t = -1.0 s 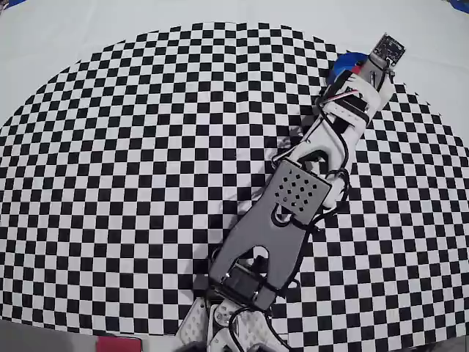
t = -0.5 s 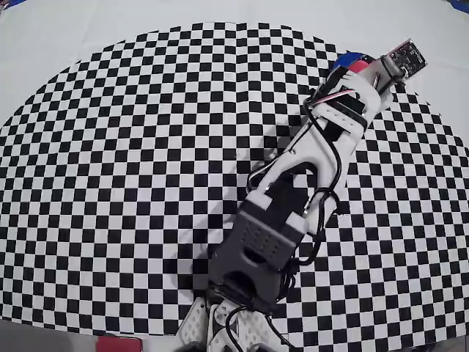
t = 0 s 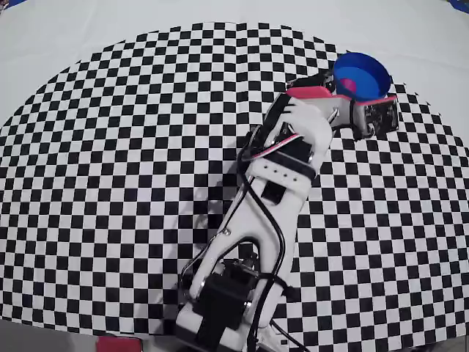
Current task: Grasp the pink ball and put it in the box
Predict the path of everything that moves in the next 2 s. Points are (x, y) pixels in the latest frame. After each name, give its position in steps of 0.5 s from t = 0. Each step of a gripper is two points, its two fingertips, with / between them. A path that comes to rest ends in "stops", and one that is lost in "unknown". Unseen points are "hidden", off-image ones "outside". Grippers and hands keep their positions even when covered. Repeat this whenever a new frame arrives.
gripper: (334, 59)/(334, 58) (263, 101)/(263, 101) (224, 126)/(224, 125) (223, 157)/(223, 157) (222, 172)/(221, 172)

